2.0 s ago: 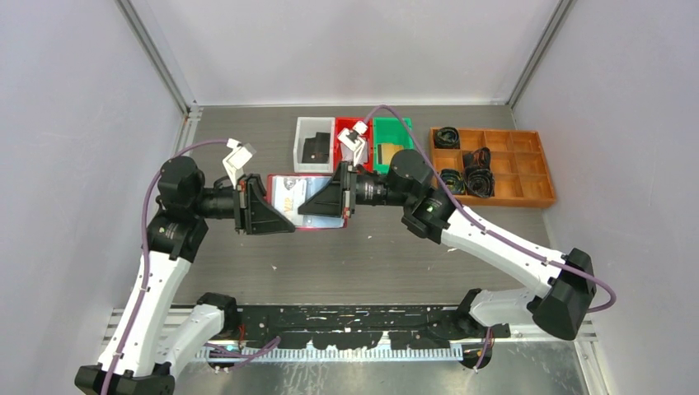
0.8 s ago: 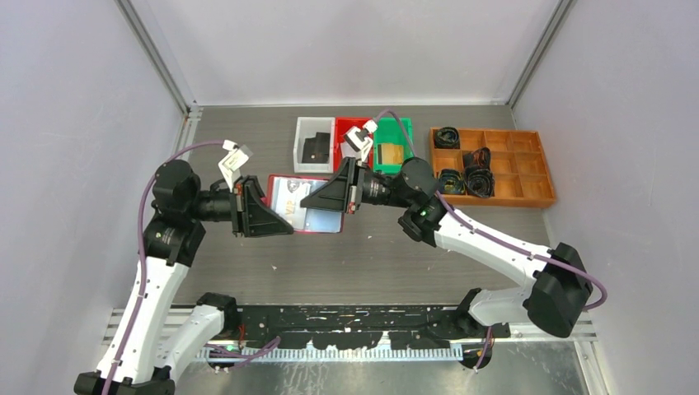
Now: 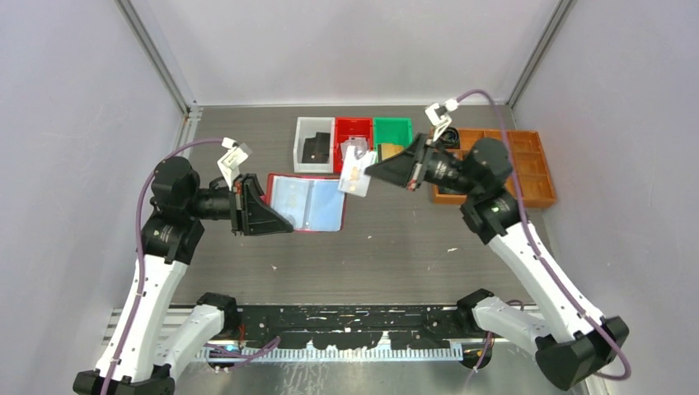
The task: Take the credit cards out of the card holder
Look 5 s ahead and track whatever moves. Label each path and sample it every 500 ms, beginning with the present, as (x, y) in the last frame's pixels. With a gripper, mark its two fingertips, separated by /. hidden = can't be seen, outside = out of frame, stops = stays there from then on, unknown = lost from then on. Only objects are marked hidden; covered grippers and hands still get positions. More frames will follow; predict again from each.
red card holder with clear sleeves: (306, 203) (303, 213) (300, 224) (300, 226) (300, 227) (300, 227) (298, 226) (295, 225) (293, 226) (292, 222) (300, 224)
white credit card: (356, 171) (356, 158) (355, 145) (355, 144) (355, 146) stops
robot's left gripper: (294, 224)/(293, 226) (290, 229)/(290, 232) (284, 241)/(284, 244) (283, 244)/(283, 248) (284, 242)/(284, 245) (285, 240)/(285, 243) (285, 238)/(285, 241) (283, 234)/(283, 237) (282, 232)/(282, 235) (286, 232)/(287, 234) (287, 228)/(287, 246)
robot's right gripper: (364, 171)/(364, 171) (363, 141)/(363, 141) (358, 140)/(358, 140) (351, 134)/(362, 137) (355, 115)/(370, 114) (332, 228)/(328, 207) (317, 219)/(318, 218) (296, 228)/(306, 216) (297, 229)/(301, 224) (285, 221)/(294, 212) (292, 214)/(297, 211)

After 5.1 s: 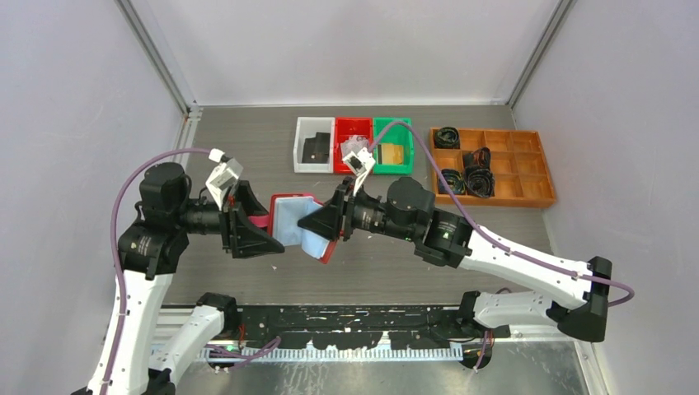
red card holder with clear sleeves: (303, 225) (308, 230) (310, 234) (311, 230) (311, 225) (312, 220) (312, 222) (311, 231) (311, 235) (309, 237) (307, 241)
robot's left gripper: (288, 229)/(286, 245) (287, 233)/(286, 236) (286, 236)/(285, 238) (286, 234)/(286, 235) (287, 228)/(286, 229) (287, 227)/(287, 229) (285, 222)/(285, 224) (285, 233)/(284, 235) stops
robot's right gripper: (300, 220)/(304, 216) (304, 227)/(307, 222) (307, 234)/(309, 228) (306, 238)/(318, 216) (298, 220)/(314, 207) (314, 220)/(331, 205) (353, 216)/(371, 185) (303, 238)/(319, 205) (307, 231)/(314, 218) (314, 231)/(317, 227) (314, 236)/(315, 234)

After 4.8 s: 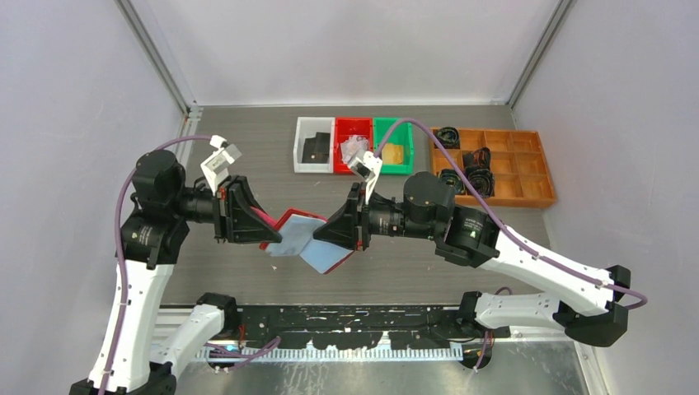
red card holder with clear sleeves: (307, 240) (307, 242) (307, 239) (307, 237) (302, 236) (304, 233) (303, 234) (298, 227) (297, 222) (300, 221) (303, 220)
robot's left gripper: (284, 233)/(283, 235) (283, 234)/(283, 236) (286, 223)/(286, 225) (285, 230)/(284, 231) (285, 236)/(284, 237) (279, 213)/(280, 215) (287, 218)/(287, 230) (281, 212)/(282, 214) (282, 207)/(283, 208) (285, 211)/(285, 212) (285, 211)/(286, 212)
robot's right gripper: (314, 234)/(315, 231) (316, 237)/(317, 235) (318, 242)/(320, 239) (318, 234)/(319, 233) (307, 228)/(308, 227) (313, 230)/(314, 229) (310, 235)/(311, 234) (307, 235)/(309, 232) (318, 246)/(319, 242) (325, 235)/(327, 232) (326, 239)/(329, 234)

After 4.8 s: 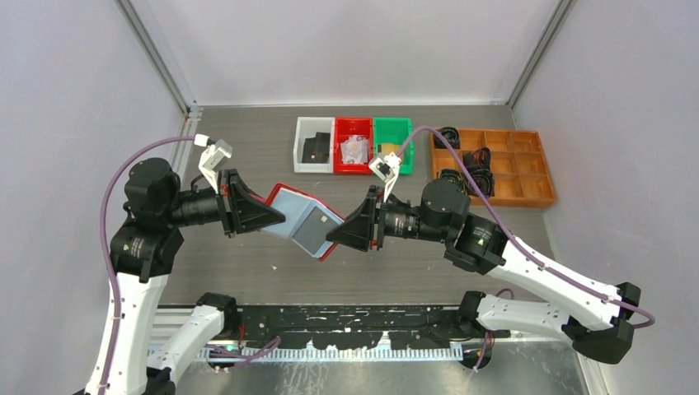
red card holder with clear sleeves: (303, 220) (303, 220) (304, 218) (303, 214) (301, 213) (299, 213) (294, 213) (290, 213) (275, 204) stops
black credit card: (315, 230) (315, 230) (315, 228) (312, 222) (305, 219) (303, 219) (303, 220) (304, 220) hidden hidden hidden
robot's left gripper: (285, 211)/(286, 212) (286, 210)/(286, 212) (286, 209)/(286, 210) (286, 207)/(286, 208) (285, 209)/(285, 210) (284, 209)/(284, 210) (282, 212)/(282, 213) (279, 202)/(286, 225) (277, 204)/(291, 235) (261, 191)/(281, 216) (269, 195)/(282, 212)
robot's right gripper: (327, 235)/(329, 231) (328, 243)/(330, 239) (330, 239)/(331, 236) (326, 230)/(329, 225) (316, 227)/(324, 216) (311, 225)/(320, 214) (317, 211)/(328, 207) (297, 224)/(299, 222) (284, 201)/(288, 200) stops

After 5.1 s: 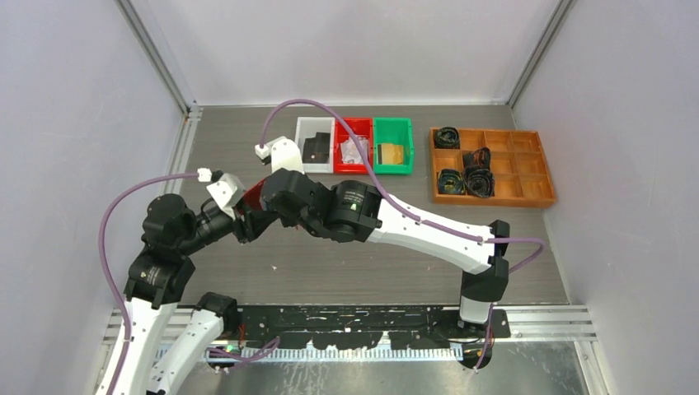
red card holder with clear sleeves: (274, 203) (284, 225) (289, 235) (291, 231) (294, 222) (297, 214) stops
black credit card: hidden (271, 229) (273, 234) (276, 232) (280, 224) (283, 217) (284, 216) (285, 215) (293, 215) (295, 217) (297, 219)
robot's left gripper: (269, 196)/(279, 208) (266, 204)/(272, 213) (285, 229)/(286, 236) (286, 222)/(286, 224) (290, 215)/(291, 216) (293, 216)/(293, 217) stops
robot's right gripper: (281, 204)/(284, 202) (292, 224)/(295, 222) (310, 244)/(312, 241) (338, 210)/(352, 197) (308, 212)/(312, 207) (299, 217)/(300, 216) (295, 218)/(295, 217) (293, 214)/(293, 214) (304, 213)/(304, 213) (305, 210)/(304, 209) (312, 214)/(312, 213)

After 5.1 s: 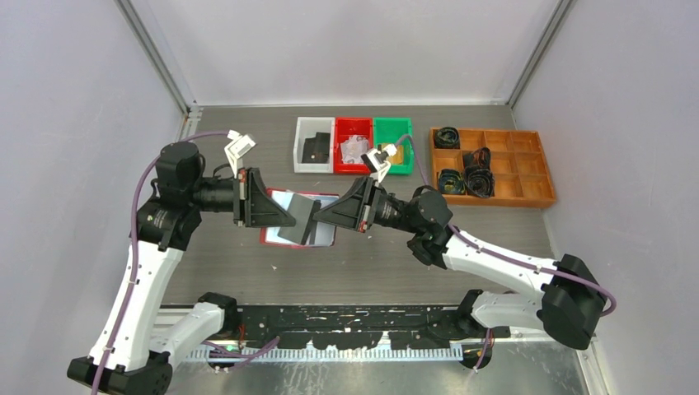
red card holder with clear sleeves: (298, 218) (297, 217) (294, 210) (278, 199) (275, 207) (275, 211) (275, 210) (276, 208) (277, 204) (285, 210) (290, 261)
black credit card: (297, 219) (297, 218) (309, 216) (340, 173) (333, 137) (323, 146) stops
robot's left gripper: (295, 219)/(295, 219) (295, 218)/(295, 219) (290, 210)/(290, 210) (275, 197)/(275, 198) (272, 211)/(272, 211) (272, 214)/(273, 215) (272, 215)/(272, 216) (271, 210)/(271, 211) (270, 203)/(270, 204) (272, 208)/(272, 236) (272, 201)/(274, 230)
robot's right gripper: (314, 213)/(313, 213) (312, 213)/(310, 213) (322, 211)/(322, 211) (359, 165)/(359, 165) (334, 133)/(334, 133) (322, 138)/(322, 138) (311, 135)/(325, 137) (324, 136)/(327, 134) (314, 220)/(303, 211) (304, 215)/(304, 214) (305, 260)/(306, 258)

